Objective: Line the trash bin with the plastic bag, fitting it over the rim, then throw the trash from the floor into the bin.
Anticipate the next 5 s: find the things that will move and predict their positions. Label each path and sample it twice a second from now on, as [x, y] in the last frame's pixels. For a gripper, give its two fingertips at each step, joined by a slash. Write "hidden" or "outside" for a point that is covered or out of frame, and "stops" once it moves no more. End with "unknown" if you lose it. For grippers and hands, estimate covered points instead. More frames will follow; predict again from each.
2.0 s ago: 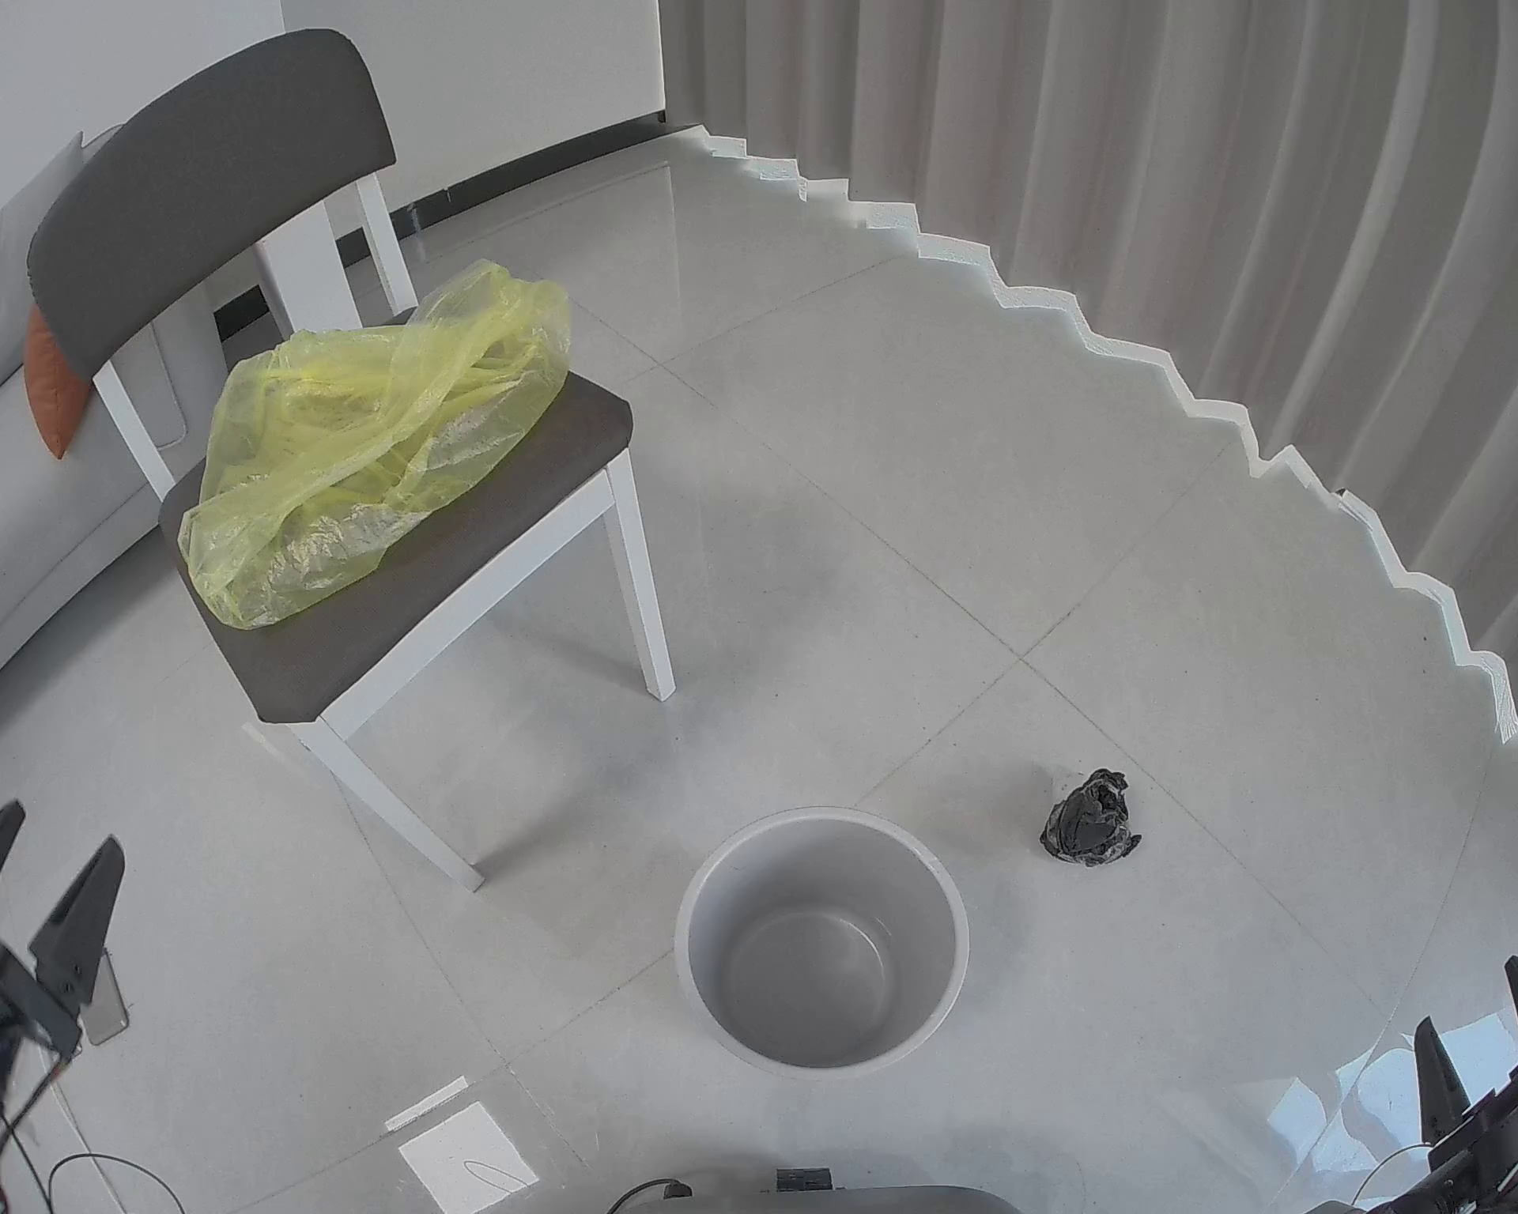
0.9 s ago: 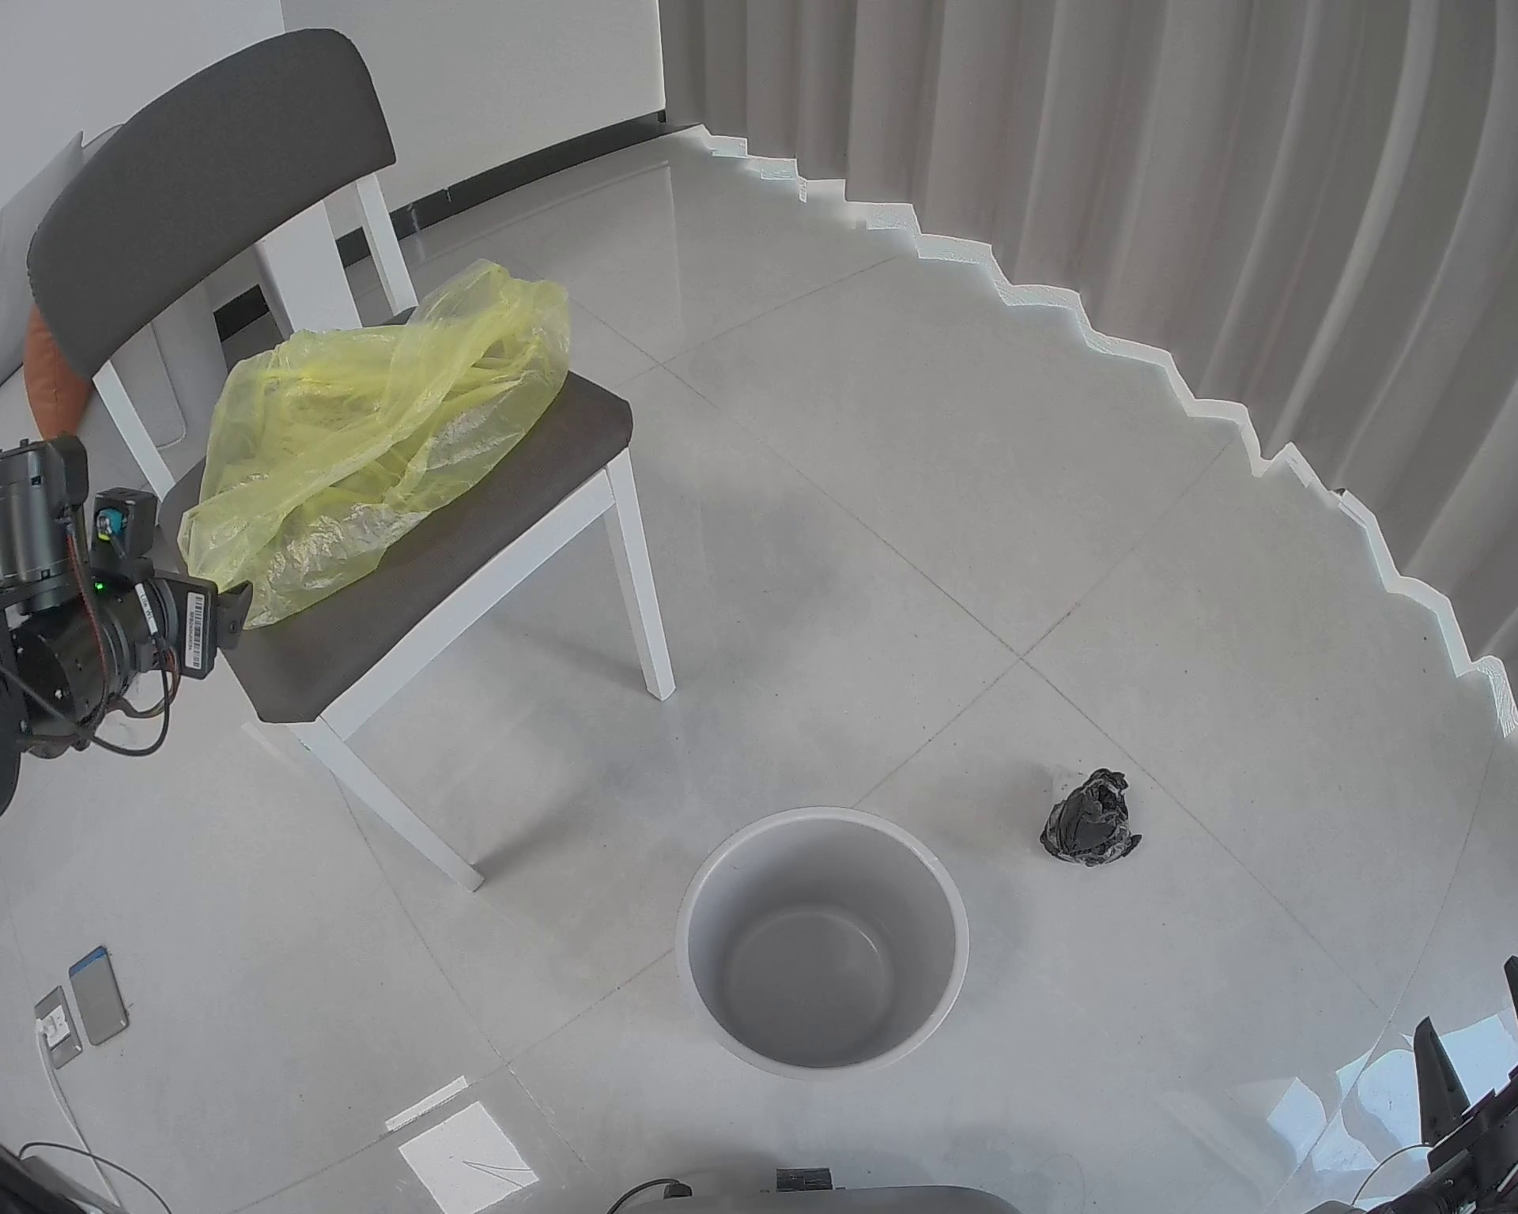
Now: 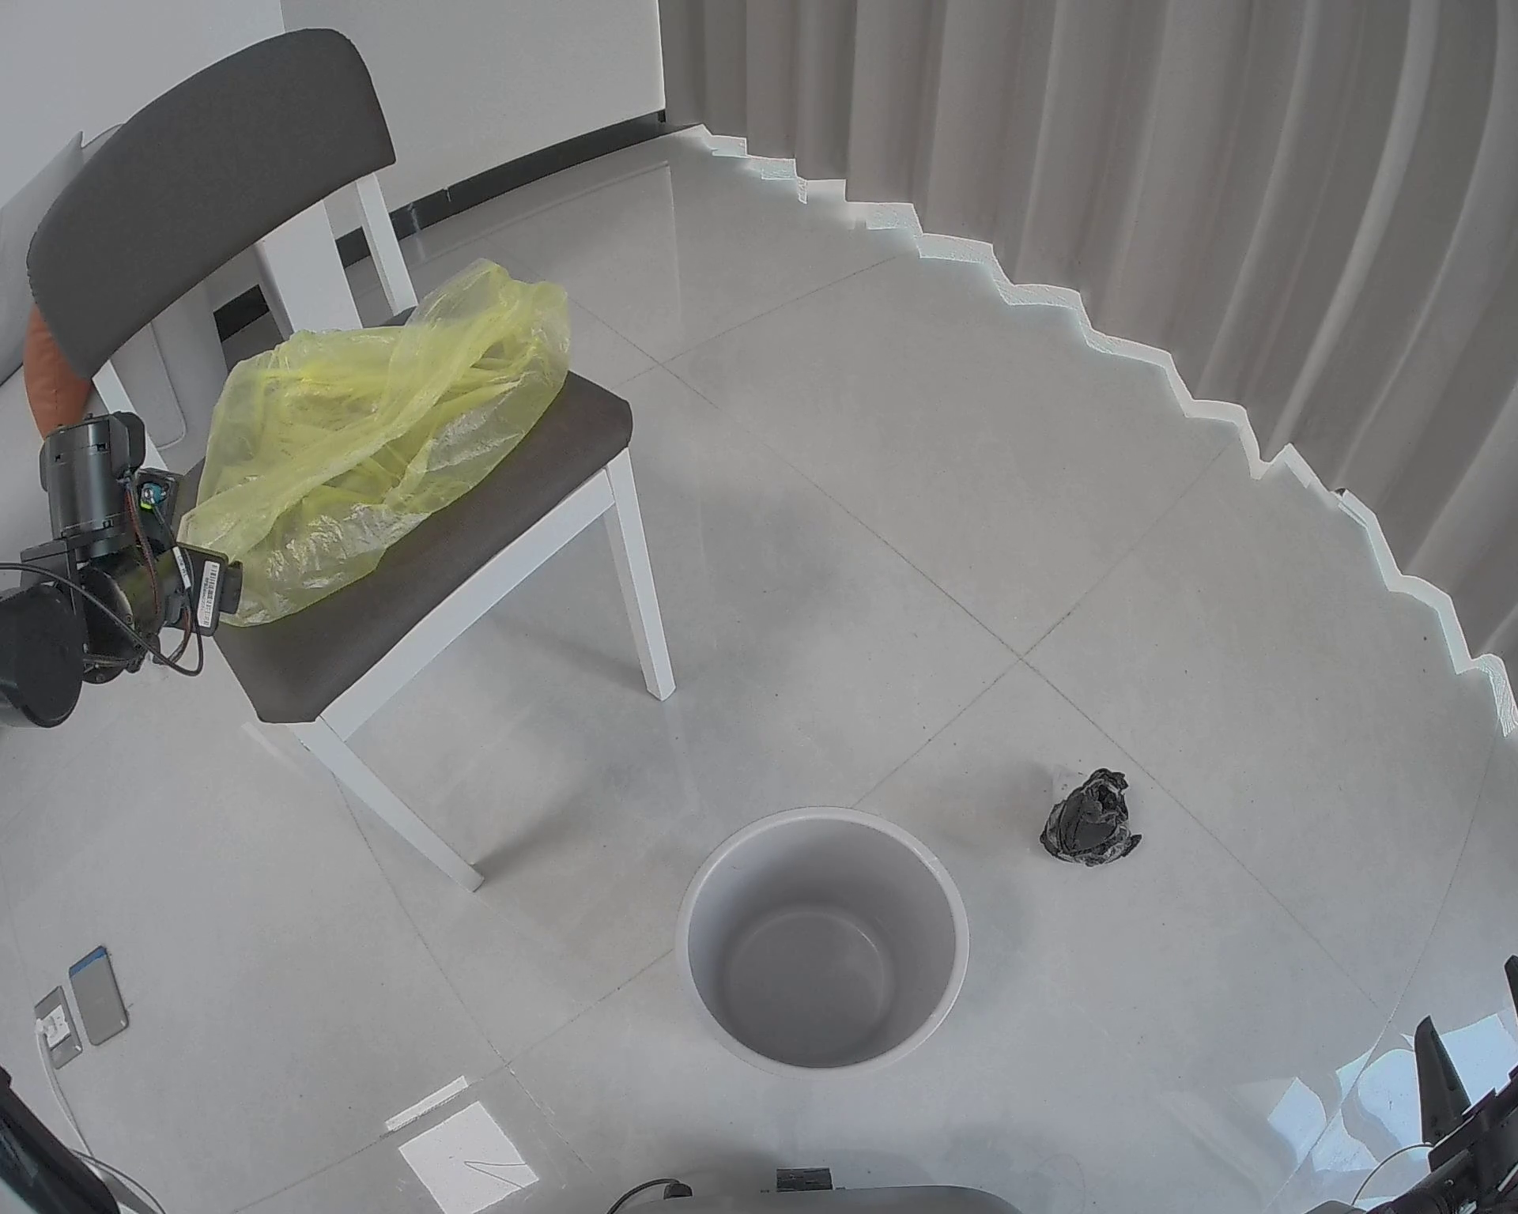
yellow plastic bag: [372, 439] [370, 439] [373, 440] [419, 439] [471, 468] [589, 564] [682, 598] [723, 579] [723, 575] [714, 520] [714, 487]
robot's left gripper: [133, 551]/[234, 579] [126, 550]/[215, 571] [196, 540]/[201, 541] [312, 375]/[319, 376] [318, 391]/[325, 398] [304, 266]/[309, 279] [426, 278]/[433, 296] [537, 251]/[546, 272] [515, 129]/[524, 143] [492, 84]/[500, 97] [493, 23]/[501, 33]
robot's right gripper: [1431, 1017]/[1511, 962] [1431, 1017]/[1511, 962] [1430, 1018]/[1511, 962] [1464, 992]/outside outside [1434, 648]/[1478, 610] [1244, 583]/[1311, 559] [1144, 657]/[1219, 615] [1214, 782]/[1277, 706] [1269, 843]/[1321, 744] [1269, 845]/[1316, 736]

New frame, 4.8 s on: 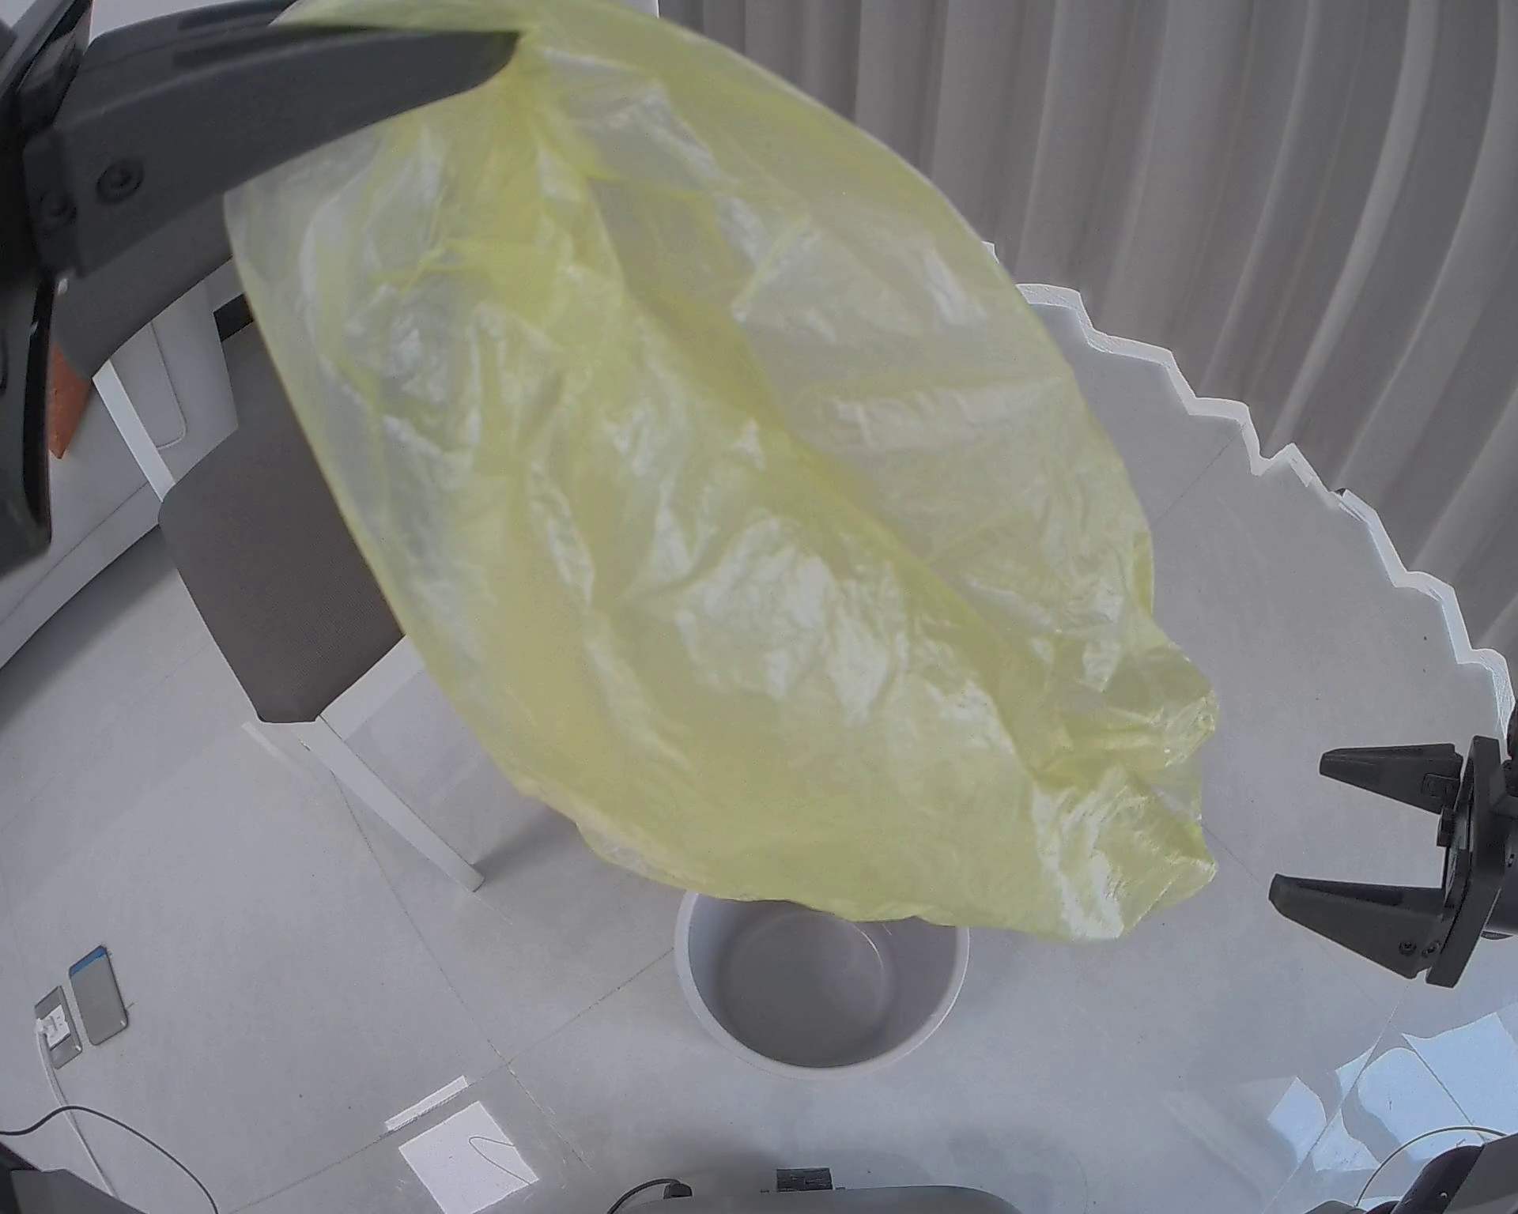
yellow plastic bag: [712, 479] [719, 498] [713, 484] [723, 487] [739, 507] [760, 575] [764, 685] [777, 812] [812, 892] [854, 944] [850, 962]
robot's left gripper: [496, 36]/[504, 47] [483, 17]/[491, 27] [494, 13]/[503, 22] outside outside [538, 113]/[550, 116] [479, 430]/[488, 435] [470, 675]/[478, 680] [563, 788]/[571, 792] [631, 846]/[638, 849] [646, 883]/[652, 885]
robot's right gripper: [1281, 878]/[1327, 763] [1219, 761]/[1272, 674] [1155, 826]/[1214, 731] [1107, 804]/[1172, 708] [1125, 772]/[1128, 768] [1136, 777]/[1139, 774] [1135, 733]/[1139, 731] [1091, 809]/[1095, 806] [1082, 855]/[1086, 852] [1060, 862]/[1065, 860] [1020, 845]/[1024, 843]

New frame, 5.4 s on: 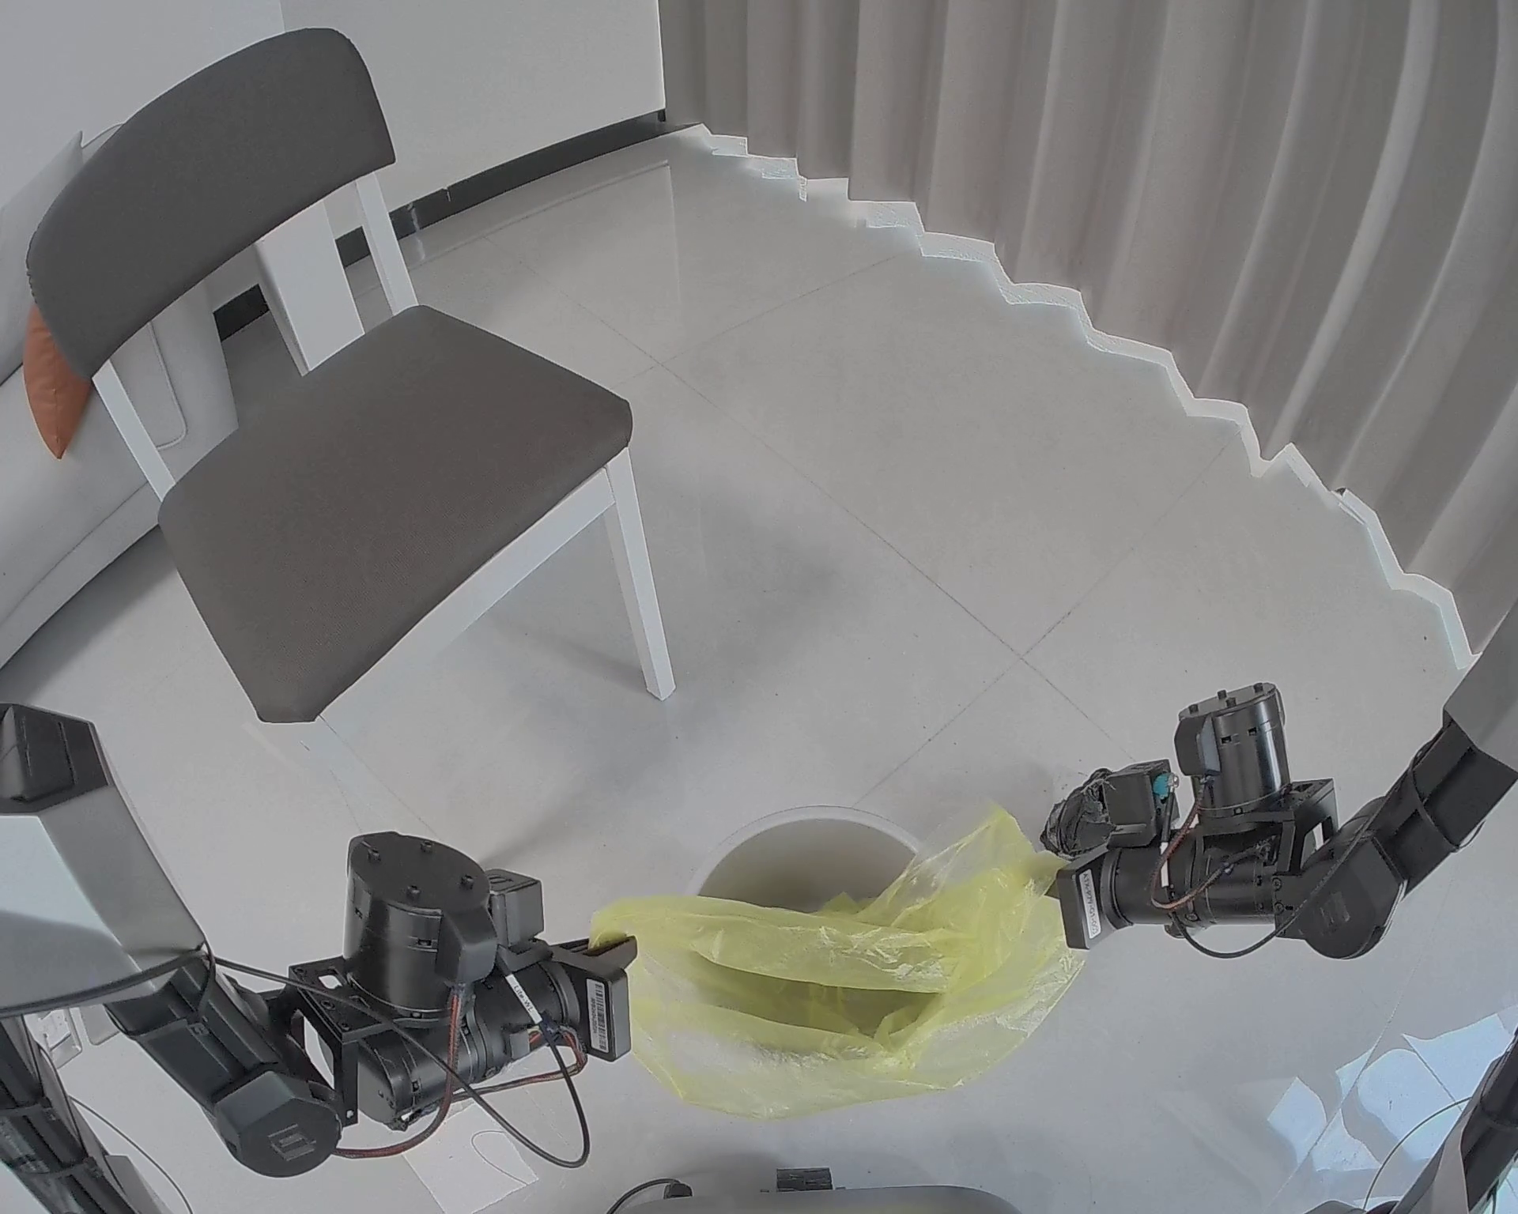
yellow plastic bag: [847, 977] [860, 996] [864, 1001] [852, 985] [825, 974] [820, 967] [823, 960] stops
robot's left gripper: [626, 948]/[633, 949] [616, 980]/[622, 983] [628, 984]/[634, 986] [641, 988]/[647, 989] [603, 986]/[609, 988] [627, 970]/[632, 971] [613, 931]/[619, 932] [634, 896]/[639, 897] [580, 885]/[686, 899] [548, 874]/[658, 886] [523, 865]/[636, 874]
robot's right gripper: [1028, 877]/[1033, 874] [1076, 895]/[1080, 892] [1062, 903]/[1066, 900] [1032, 885]/[1035, 883] [1004, 879]/[1007, 877] [1017, 885]/[1020, 883] [1011, 899]/[1058, 875] [1036, 880]/[1113, 833] [919, 931]/[998, 854] [850, 966]/[923, 878] [820, 973]/[884, 886]

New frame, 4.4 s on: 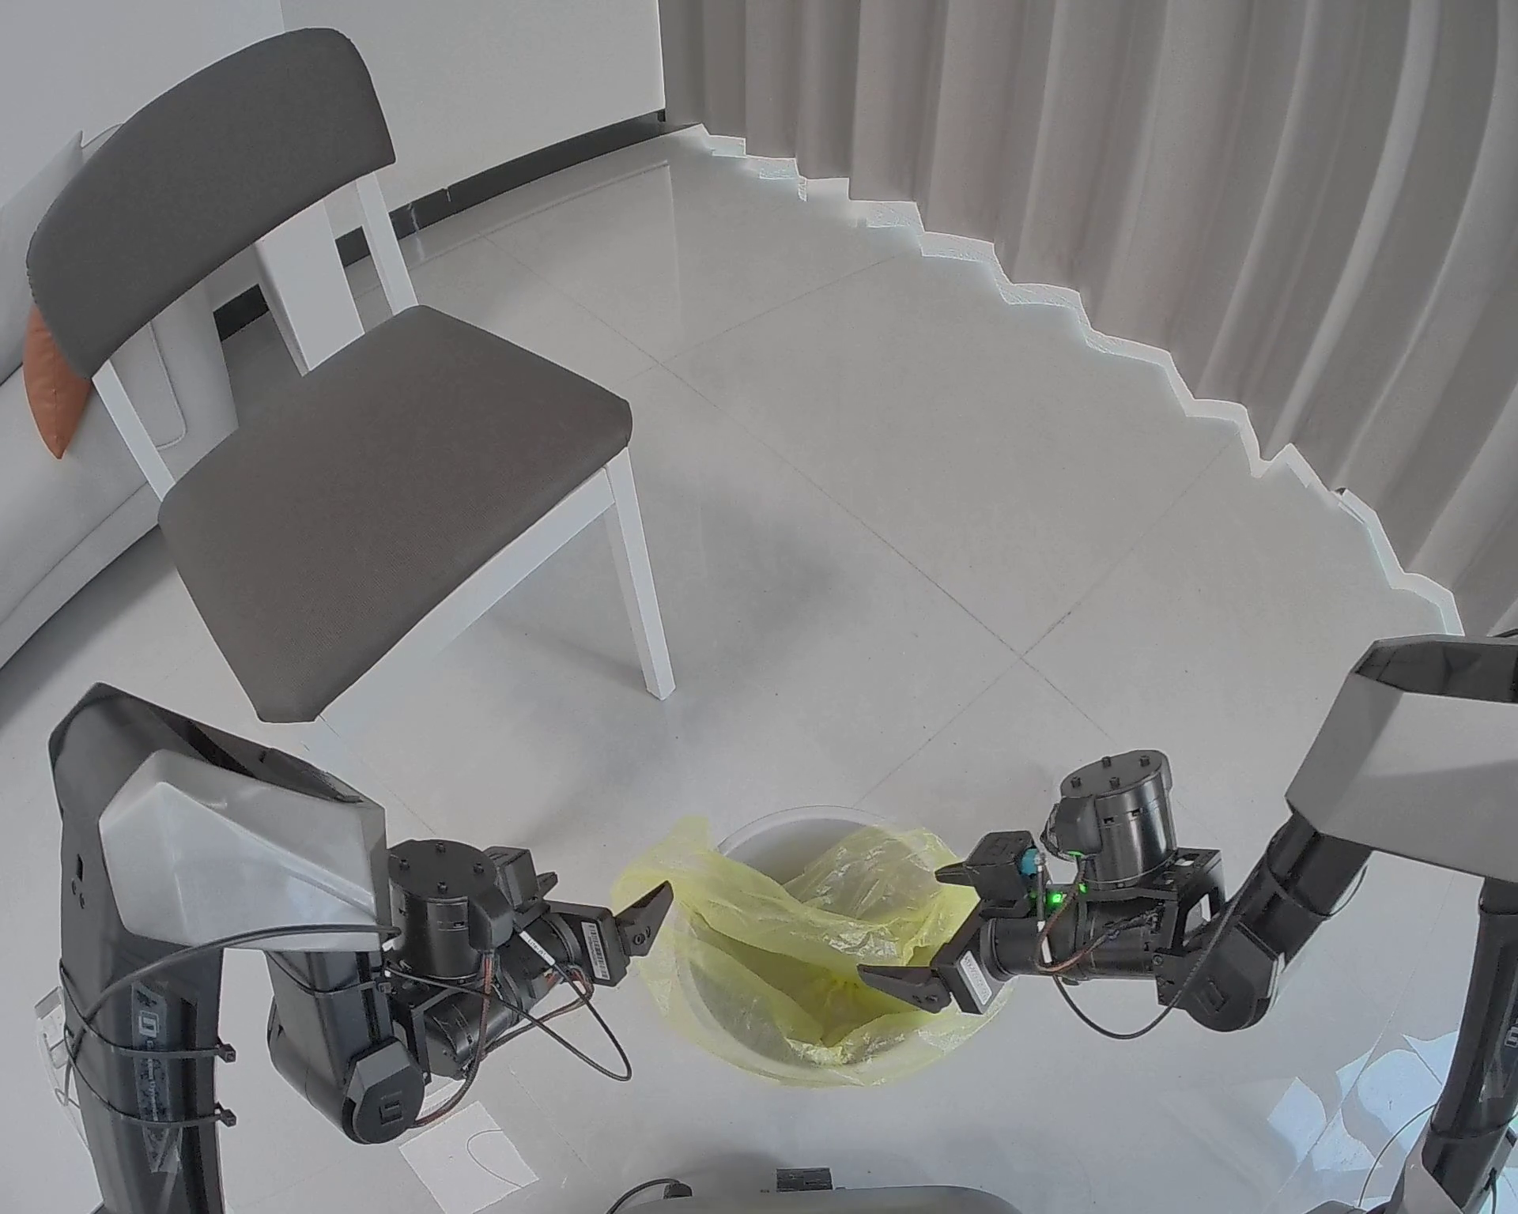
yellow plastic bag: [818, 953] [818, 953] [818, 952] [813, 937] [808, 915] stops
robot's left gripper: [559, 883]/[668, 896] [527, 862]/[641, 872] [494, 874]/[607, 878] [490, 872]/[604, 876] [482, 872]/[596, 875] [479, 875]/[594, 877] [476, 888]/[590, 889] [492, 881]/[607, 884] [524, 868]/[638, 880] [548, 868]/[652, 888] [564, 861]/[666, 880]
robot's right gripper: [863, 965]/[938, 877] [824, 976]/[890, 889] [834, 925]/[837, 920] [820, 864]/[823, 860] [811, 789]/[814, 784] [810, 752]/[812, 748] [817, 780]/[820, 775] [800, 809]/[860, 729] [930, 795]/[1005, 733] [1029, 826]/[1108, 776] [1011, 899]/[1089, 842]

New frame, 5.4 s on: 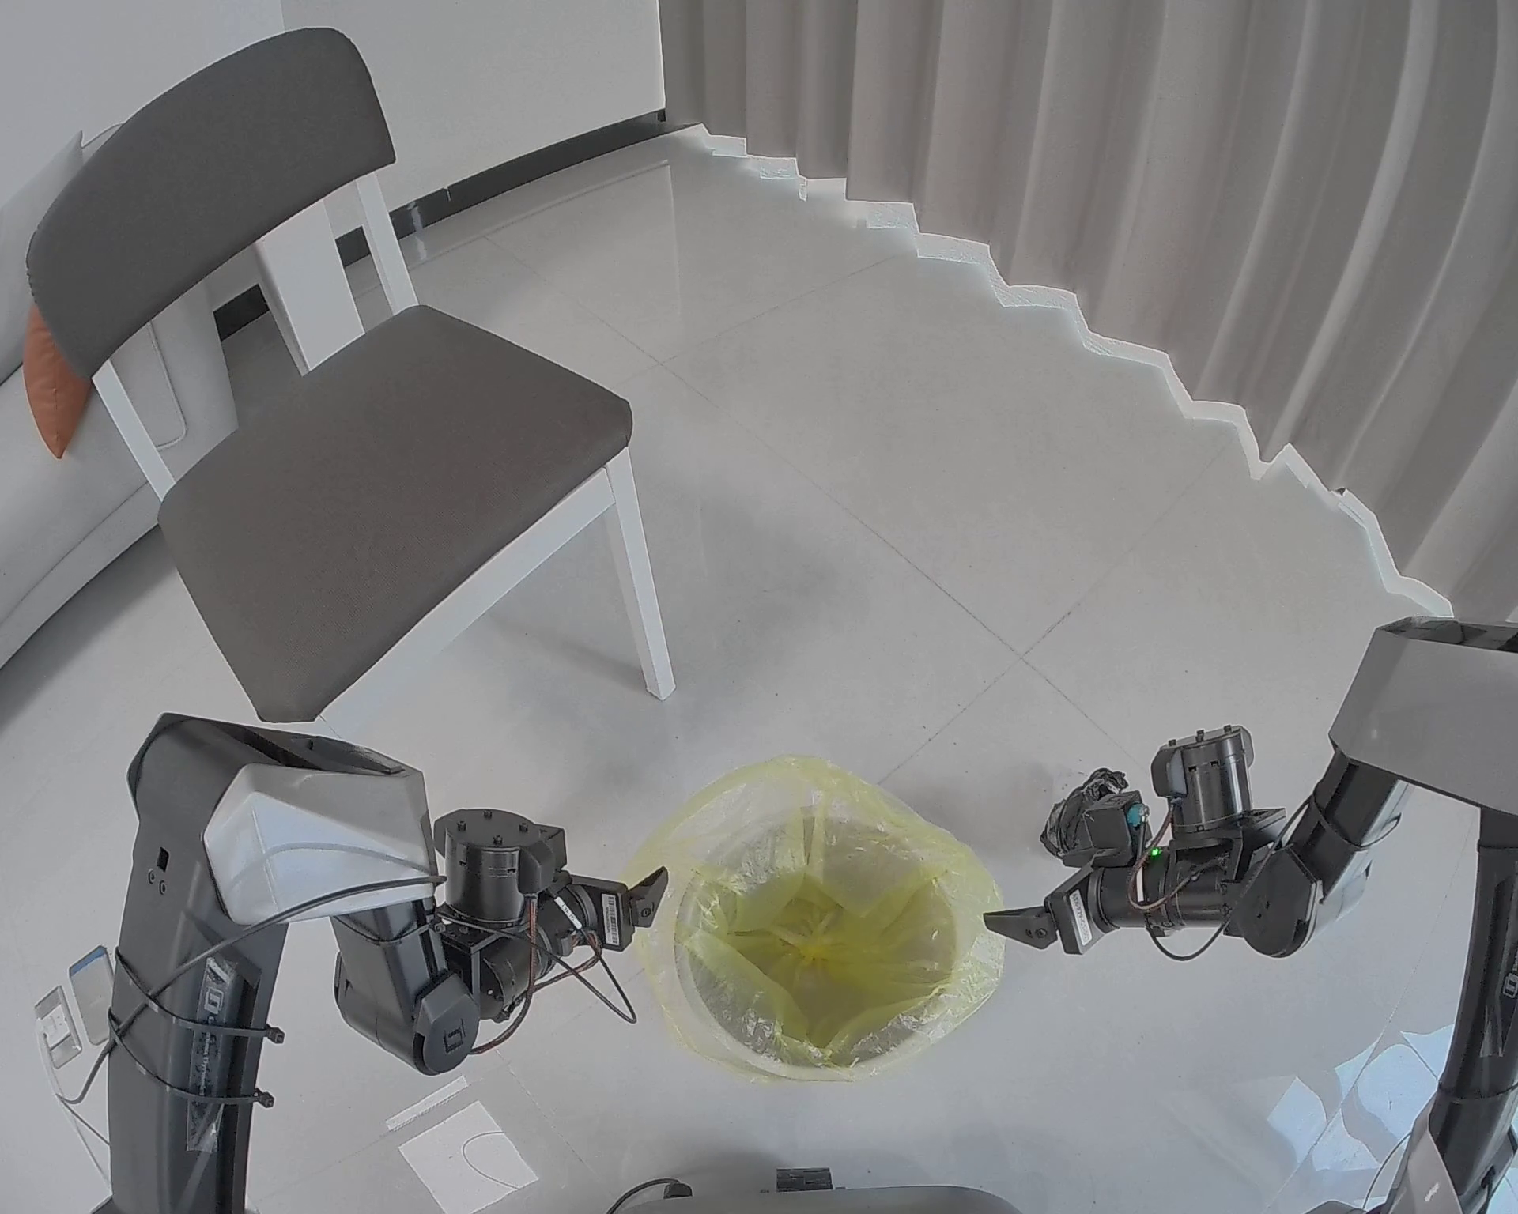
yellow plastic bag: [816, 922] [814, 926] [821, 933] [823, 936] [821, 930] [821, 932] [823, 939] [823, 939] [822, 939] [821, 939] [837, 967]
gray trash bin: [823, 939] [823, 939] [827, 939] [830, 941] [830, 941] [830, 941] [830, 941] [830, 941] [830, 941] [830, 941] [849, 972]
robot's left gripper: [563, 862]/[664, 880] [563, 868]/[663, 885] [587, 879]/[683, 897] [579, 883]/[674, 906] [533, 841]/[630, 857] [537, 853]/[634, 870] [557, 892]/[650, 922] [552, 859]/[643, 889] [525, 787]/[621, 798] [656, 780]/[754, 800] [683, 805]/[775, 835]
robot's right gripper: [989, 915]/[1064, 861] [977, 895]/[1051, 851] [958, 905]/[1028, 861] [979, 911]/[1047, 870] [1025, 850]/[1095, 809] [941, 761]/[1020, 724] [961, 771]/[1038, 732] [994, 768]/[1071, 729] [1016, 773]/[1093, 734] [1042, 787]/[1118, 748] [1047, 793]/[1124, 752]

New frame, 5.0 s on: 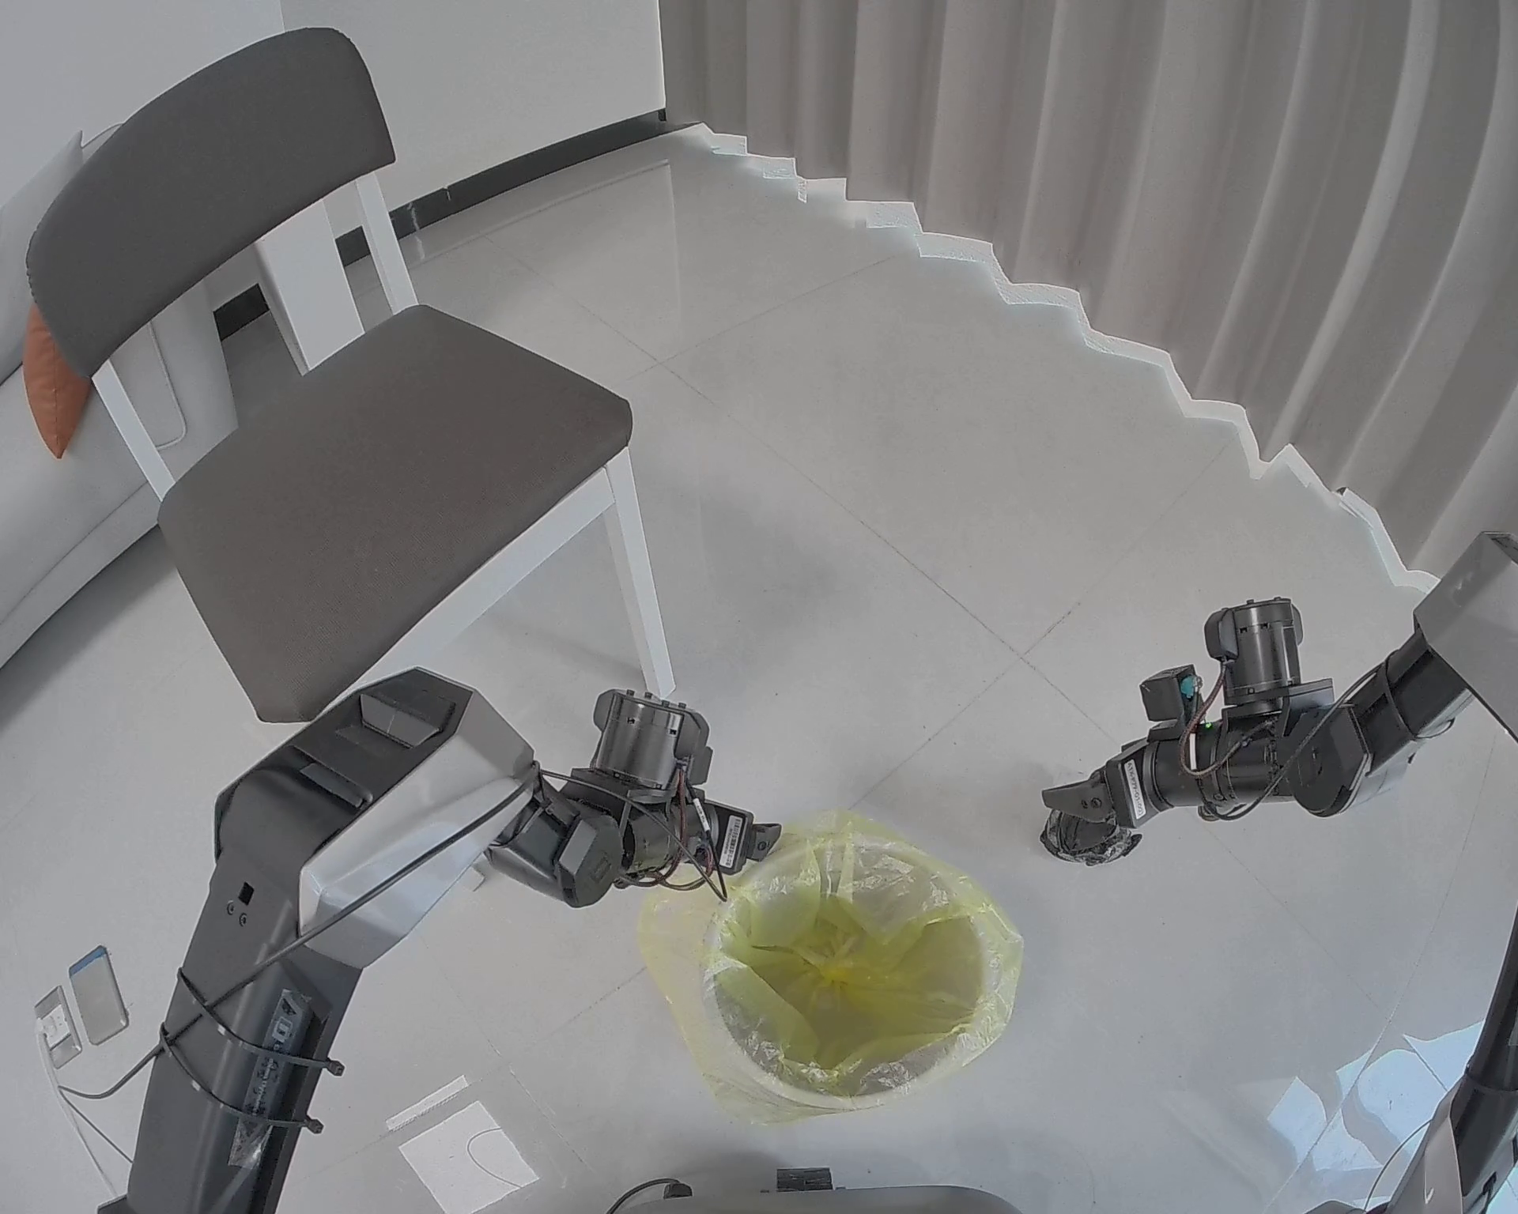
robot's left gripper: [683, 805]/[775, 835] [649, 785]/[740, 808] [591, 796]/[684, 811] [544, 887]/[641, 919] [618, 835]/[714, 871] [603, 785]/[702, 810] [525, 725]/[637, 748] [470, 760]/[591, 790] [457, 735]/[581, 760] [468, 721]/[592, 745] [479, 719]/[601, 743]
robot's right gripper: [1047, 793]/[1124, 752] [1054, 792]/[1129, 750] [1075, 785]/[1149, 746] [1122, 777]/[1192, 742] [1176, 750]/[1244, 720] [1208, 744]/[1276, 719] [1191, 745]/[1260, 718] [1126, 796]/[1200, 766] [1095, 801]/[1167, 778] [1069, 792]/[1138, 773] [1085, 804]/[1094, 802]

